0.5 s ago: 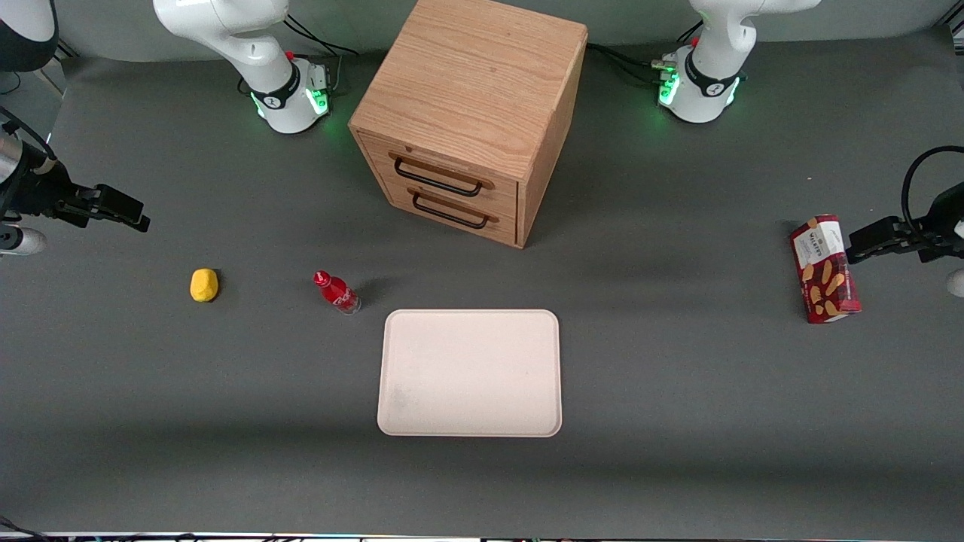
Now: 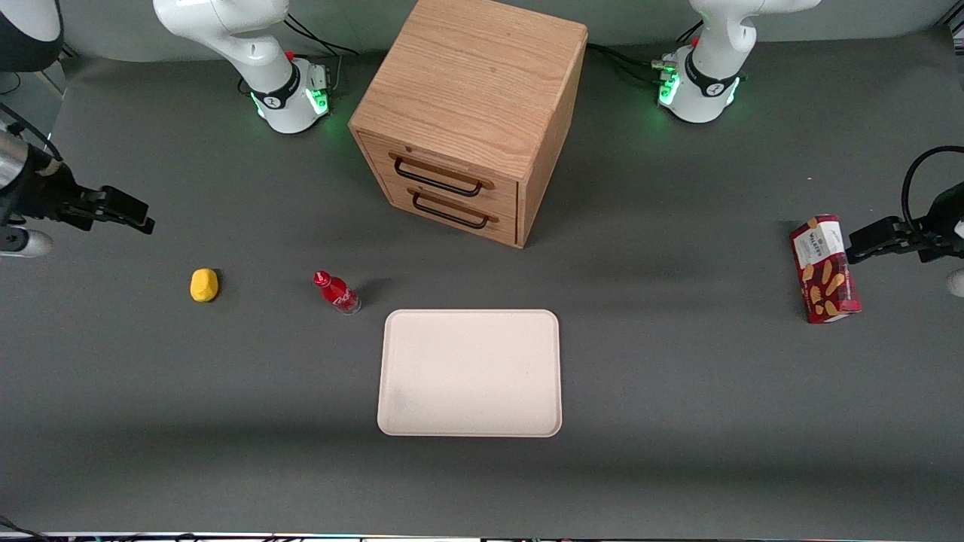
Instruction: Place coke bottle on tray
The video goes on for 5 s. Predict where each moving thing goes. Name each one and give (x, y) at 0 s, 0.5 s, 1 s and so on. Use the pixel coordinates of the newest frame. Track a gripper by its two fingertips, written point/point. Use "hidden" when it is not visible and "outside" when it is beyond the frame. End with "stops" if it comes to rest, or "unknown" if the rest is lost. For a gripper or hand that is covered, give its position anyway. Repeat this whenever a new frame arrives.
red coke bottle: (337, 292) (337, 292) (337, 292) (337, 292) (337, 292) (337, 292) (329, 295) (293, 296) (291, 310) (325, 340) (354, 365)
gripper: (97, 226)/(153, 229) (229, 256)/(282, 258) (279, 275)/(327, 277) (299, 276)/(341, 278) (306, 279)/(342, 281) (317, 283)/(331, 284) (310, 284)/(325, 284) (265, 280)/(284, 279) (261, 295)/(282, 293) (310, 341)/(329, 338) (349, 384)/(367, 380)

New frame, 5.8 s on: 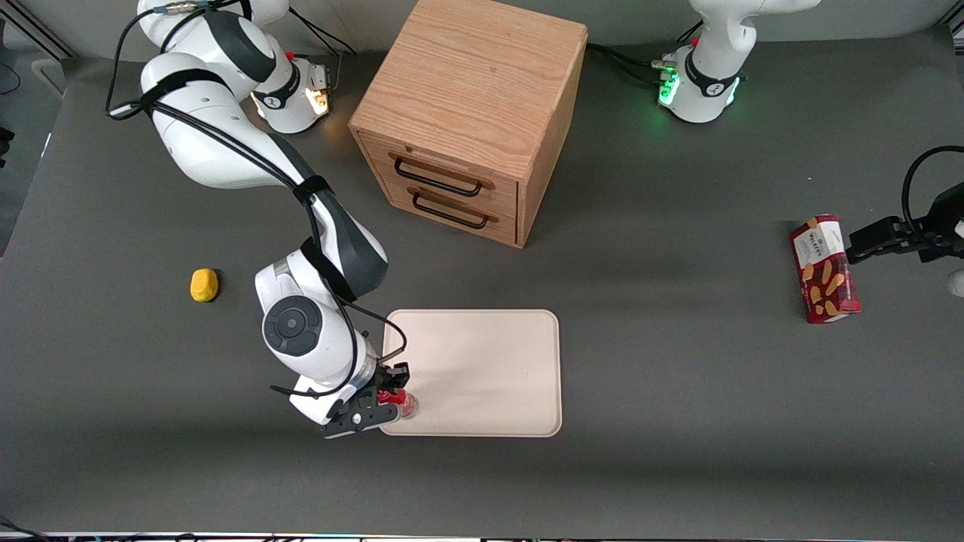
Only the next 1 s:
gripper: (379, 395)/(394, 391) (364, 399)/(408, 389) (360, 401)/(407, 392)

